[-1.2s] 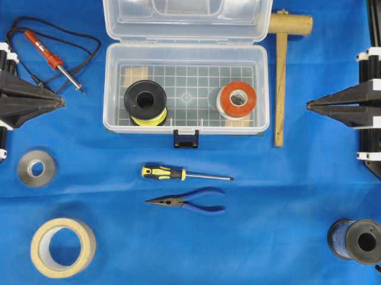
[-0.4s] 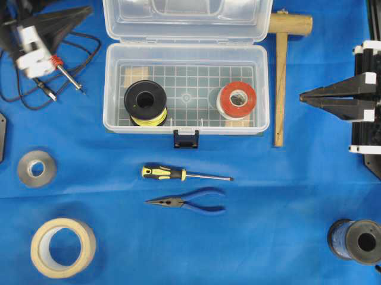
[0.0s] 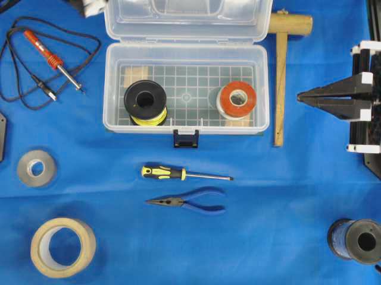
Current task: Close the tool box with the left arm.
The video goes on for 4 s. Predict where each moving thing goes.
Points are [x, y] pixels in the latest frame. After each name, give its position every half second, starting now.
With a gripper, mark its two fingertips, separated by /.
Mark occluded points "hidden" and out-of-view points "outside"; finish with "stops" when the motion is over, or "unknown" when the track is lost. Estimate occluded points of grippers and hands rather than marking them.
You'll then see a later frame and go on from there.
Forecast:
clear plastic tool box lid: [188, 18] [188, 18] [188, 18] [188, 18] [189, 20] [187, 72] stops
robot's left gripper: outside outside outside outside [160, 2]/[169, 50] [136, 105]/[137, 151] [100, 97]/[91, 153] [52, 91]/[42, 145] [54, 105]/[45, 153]
robot's right gripper: [328, 88]/[328, 80] [323, 91]/[323, 83] [321, 92]/[321, 84] [321, 92]/[321, 84] [321, 92]/[321, 84] [321, 92]/[321, 84] [322, 92]/[321, 84] stops

